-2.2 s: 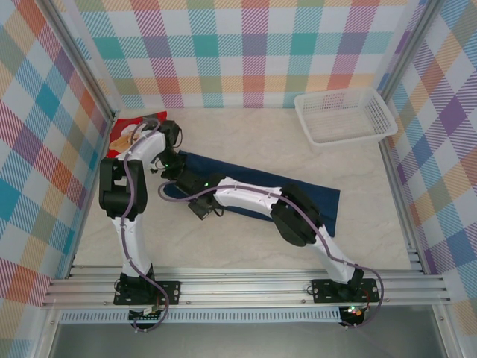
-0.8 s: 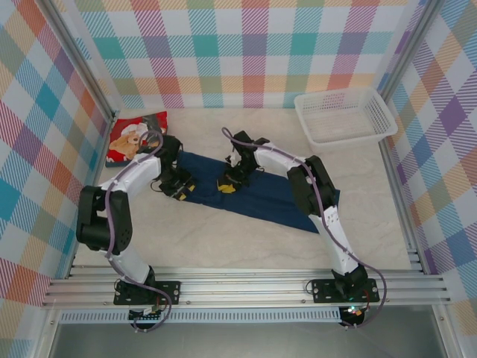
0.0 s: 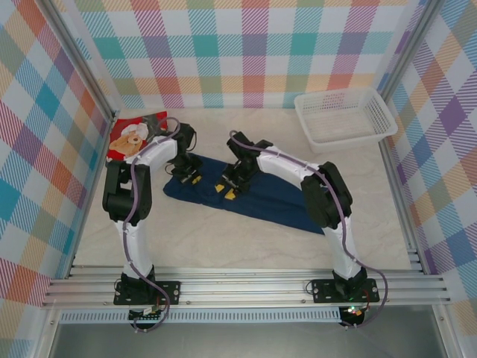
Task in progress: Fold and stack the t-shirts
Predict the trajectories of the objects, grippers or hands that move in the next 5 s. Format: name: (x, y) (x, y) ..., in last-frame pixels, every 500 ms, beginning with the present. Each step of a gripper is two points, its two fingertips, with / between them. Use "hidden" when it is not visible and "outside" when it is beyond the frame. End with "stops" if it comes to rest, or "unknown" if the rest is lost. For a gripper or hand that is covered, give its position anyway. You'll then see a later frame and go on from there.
robot's left gripper: (197, 181)/(197, 181) (198, 183)/(198, 183) (198, 183)/(198, 183) (191, 183)/(199, 177) (177, 191)/(183, 186) (182, 186)/(189, 180) (188, 188)/(191, 186) (178, 187)/(178, 187) (175, 188)/(175, 188) (178, 192)/(178, 192) (169, 190)/(177, 185)
robot's right gripper: (219, 191)/(226, 196) (212, 192)/(219, 201) (214, 195)/(216, 198) (220, 195)/(220, 195) (228, 195)/(228, 195) (228, 195)/(228, 195) (228, 195)/(228, 195) (230, 192)/(230, 192) (231, 179)/(231, 179) (231, 185)/(232, 186) (240, 177)/(244, 179)

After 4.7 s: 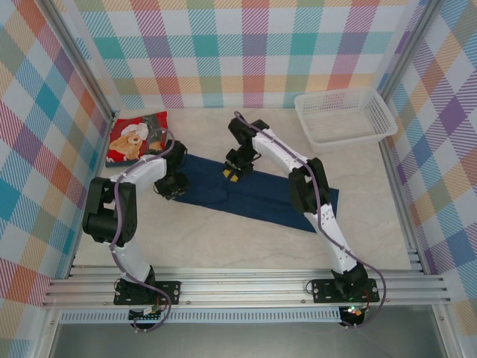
navy blue t-shirt: (253, 195) (253, 195) (253, 195) (259, 187) (254, 177) (252, 176) (249, 176) stops
robot's left gripper: (173, 196)/(179, 194) (178, 188)/(183, 185) (198, 200)/(202, 197) (202, 169)/(206, 165) (228, 136)/(231, 132) (214, 148)/(221, 141) (212, 237)/(223, 231) (212, 248)/(222, 242) (227, 234)/(240, 227) (220, 235)/(233, 229) (220, 247)/(229, 243)
robot's right gripper: (228, 176)/(232, 179) (248, 178)/(253, 181) (318, 193)/(322, 197) (305, 219)/(310, 223) (262, 232)/(268, 235) (251, 218)/(262, 223) (273, 234)/(283, 239) (269, 235)/(277, 240) (272, 238)/(274, 239) stops

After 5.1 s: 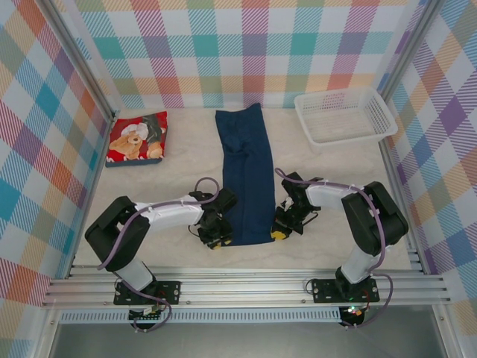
navy blue t-shirt: (247, 175) (247, 176) (250, 183) (251, 176) (251, 169) (251, 166) (250, 166) (250, 166) (250, 166) (250, 169) (250, 179)
robot's left gripper: (220, 246)/(226, 244) (230, 240)/(230, 240) (228, 257)/(228, 257) (233, 205)/(233, 205) (233, 178)/(233, 178) (229, 168)/(229, 168) (222, 168)/(231, 161) (223, 204)/(232, 198) (228, 212)/(237, 207) (233, 206)/(236, 204) (234, 204)/(234, 204)
robot's right gripper: (274, 237)/(274, 237) (275, 239)/(275, 239) (284, 254)/(284, 254) (277, 211)/(277, 211) (273, 179)/(273, 179) (274, 171)/(274, 171) (271, 162)/(279, 167) (276, 194)/(284, 199) (273, 204)/(281, 209) (274, 206)/(281, 210) (276, 205)/(276, 205)

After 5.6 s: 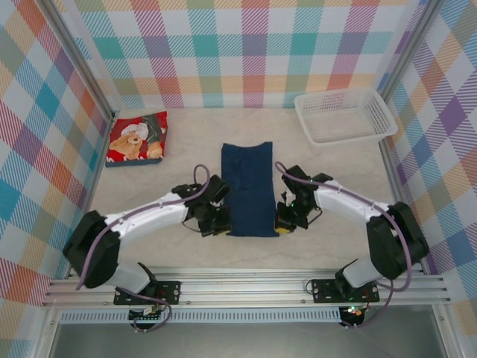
navy blue t-shirt: (250, 190) (249, 188) (247, 186) (249, 180) (248, 172) (248, 171) (248, 171) (248, 171) (249, 170) (250, 170) (245, 169)
robot's left gripper: (226, 230)/(227, 230) (229, 218)/(229, 218) (227, 180)/(227, 180) (230, 162)/(230, 162) (217, 158)/(228, 149) (222, 158)/(227, 155) (227, 165)/(232, 161) (225, 160)/(232, 156) (222, 174)/(229, 171) (231, 180)/(239, 177) (235, 190)/(243, 187)
robot's right gripper: (278, 230)/(278, 230) (275, 220)/(275, 220) (273, 178)/(273, 178) (274, 160)/(274, 160) (267, 145)/(279, 154) (276, 157)/(279, 159) (266, 156)/(268, 157) (265, 147)/(272, 150) (266, 152)/(270, 154) (267, 148)/(267, 148) (266, 142)/(266, 142)

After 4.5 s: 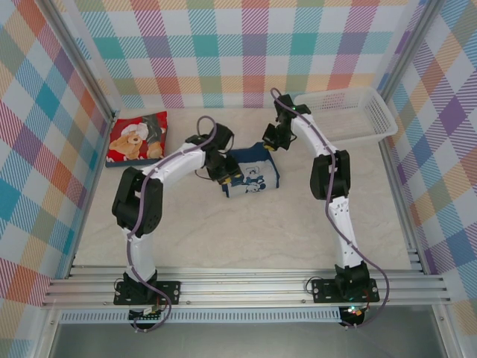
navy blue t-shirt: (250, 170) (245, 169) (245, 166) (245, 166) (245, 165) (246, 164) (242, 161) (224, 151) (198, 138) (174, 130) (150, 128)
robot's left gripper: (230, 180)/(238, 176) (236, 190)/(243, 187) (234, 187)/(242, 184) (204, 166)/(214, 160) (219, 167)/(227, 163) (221, 166)/(229, 164) (226, 159)/(226, 159) (207, 139)/(207, 139) (186, 127)/(186, 127) (150, 104)/(150, 104) (113, 113)/(113, 113)
robot's right gripper: (267, 148)/(267, 148) (266, 142)/(266, 142) (259, 145)/(262, 147) (258, 127)/(270, 135) (268, 147)/(281, 156) (271, 148)/(284, 157) (275, 160)/(288, 169) (275, 163)/(288, 171) (274, 167)/(287, 175) (274, 168)/(287, 176) (275, 173)/(287, 181)

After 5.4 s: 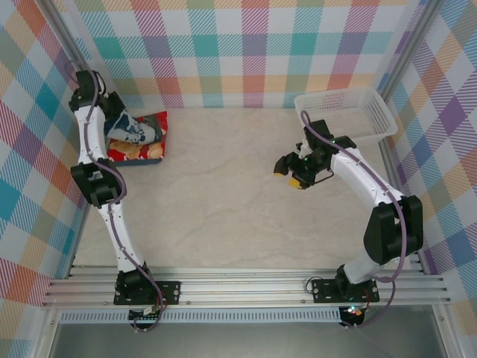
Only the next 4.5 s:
navy blue t-shirt: (130, 125) (148, 96) (137, 135) (136, 139) (135, 138) (133, 139) (129, 140) stops
robot's left gripper: (118, 109)/(119, 109) (131, 85)/(131, 85) (127, 131)/(128, 130) (107, 141)/(119, 133) (146, 107)/(156, 98) (131, 134)/(142, 125) (117, 117)/(126, 105) (130, 127)/(141, 118) (131, 137)/(144, 126) (135, 138)/(140, 133)
robot's right gripper: (276, 175)/(288, 183) (275, 173)/(288, 182) (275, 173)/(287, 182) (274, 175)/(286, 184) (272, 175)/(284, 184) (274, 182)/(286, 191) (259, 179)/(270, 187) (261, 187)/(273, 195) (266, 196)/(278, 204) (269, 194)/(281, 203)

